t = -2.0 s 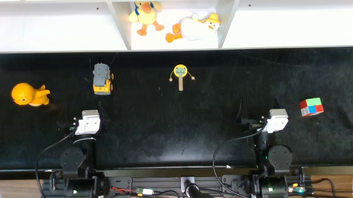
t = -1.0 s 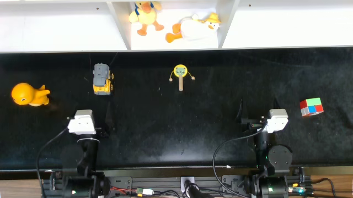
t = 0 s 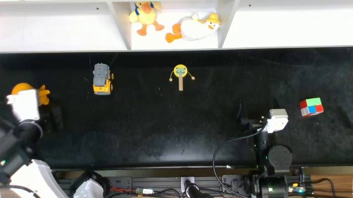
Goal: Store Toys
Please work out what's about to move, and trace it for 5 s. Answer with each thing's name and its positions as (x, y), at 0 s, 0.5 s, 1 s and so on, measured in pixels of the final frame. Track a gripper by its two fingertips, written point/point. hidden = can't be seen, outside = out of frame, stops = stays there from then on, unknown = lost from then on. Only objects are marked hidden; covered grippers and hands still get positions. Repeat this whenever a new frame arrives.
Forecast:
orange dinosaur toy: (30, 95) (30, 95) (30, 95) (29, 95) (28, 95) (29, 86) (31, 74) (29, 58) (27, 41) (28, 32) (29, 31)
robot's left gripper: (27, 111)/(59, 106) outside/(29, 109) (3, 107)/(34, 101) (5, 102)/(35, 97) (20, 95)/(27, 94) (14, 88)/(17, 87) (22, 80)/(25, 79) (19, 50)/(22, 49) (13, 33)/(16, 32) (21, 30)/(24, 29) (21, 28)/(29, 26)

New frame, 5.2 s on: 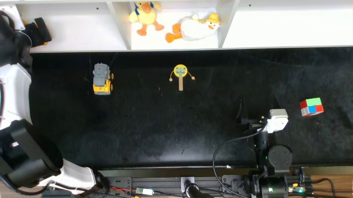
robot's left gripper: (13, 28)/(42, 21) (17, 27)/(46, 20) (16, 28)/(46, 21) (14, 29)/(44, 21) (8, 28)/(38, 20) (7, 34)/(37, 25) (9, 45)/(41, 36) (38, 81)/(70, 73) (83, 83)/(110, 81) (87, 81)/(113, 79) (89, 83)/(111, 80)

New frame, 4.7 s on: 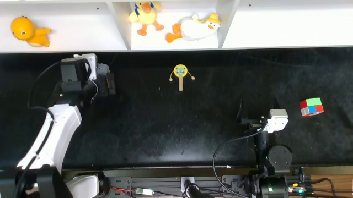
grey and yellow toy truck: (103, 79) (101, 79) (99, 77) (96, 64) (93, 45) (90, 26) (93, 27) stops
robot's left gripper: (86, 81)/(112, 78) (92, 82)/(107, 80) (92, 81)/(105, 80) (82, 71)/(96, 70) (79, 46)/(93, 44) (83, 30)/(96, 29) (79, 32)/(106, 30) (76, 63)/(104, 60) (70, 86)/(102, 85) (81, 100)/(112, 103) (81, 100)/(112, 103)

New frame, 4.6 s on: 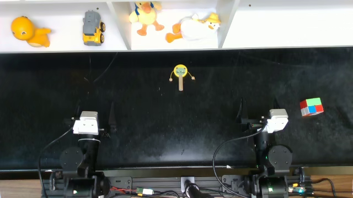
robot's right gripper: (243, 98)/(272, 98) (243, 98)/(272, 98) (245, 98)/(276, 99) (221, 113)/(249, 119) (177, 108)/(205, 109) (173, 97)/(200, 102) (175, 89)/(200, 94) (169, 88)/(194, 90) (172, 86)/(189, 87) (179, 86)/(181, 86) (203, 103)/(205, 103)

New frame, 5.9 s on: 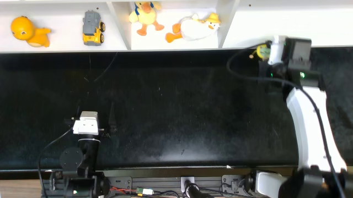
yellow rattle drum: (265, 57) (260, 45) (255, 34) (250, 22) stops
robot's right gripper: (261, 67)/(264, 67) (239, 43)/(242, 43) (244, 39)/(247, 39) (250, 32)/(253, 32) (247, 34)/(251, 33) (237, 39)/(263, 37) (250, 81)/(281, 78) (254, 92)/(287, 90) (307, 111)/(341, 118) (312, 120)/(342, 119) (299, 108)/(325, 104)

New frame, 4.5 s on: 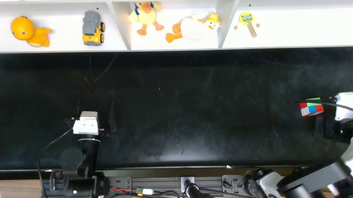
multicoloured puzzle cube: (312, 107) (311, 107) (311, 107) (311, 107) (309, 95) (318, 62) (310, 38) (300, 26) (297, 27) stops
robot's right gripper: (312, 120)/(342, 119) (299, 108)/(325, 104) (297, 109)/(321, 108) (303, 107)/(317, 107) (300, 95)/(314, 95) (312, 59)/(327, 58) (302, 35)/(316, 34) (293, 26)/(307, 25) (289, 25)/(312, 24) (280, 51)/(308, 50) (243, 74)/(273, 73)

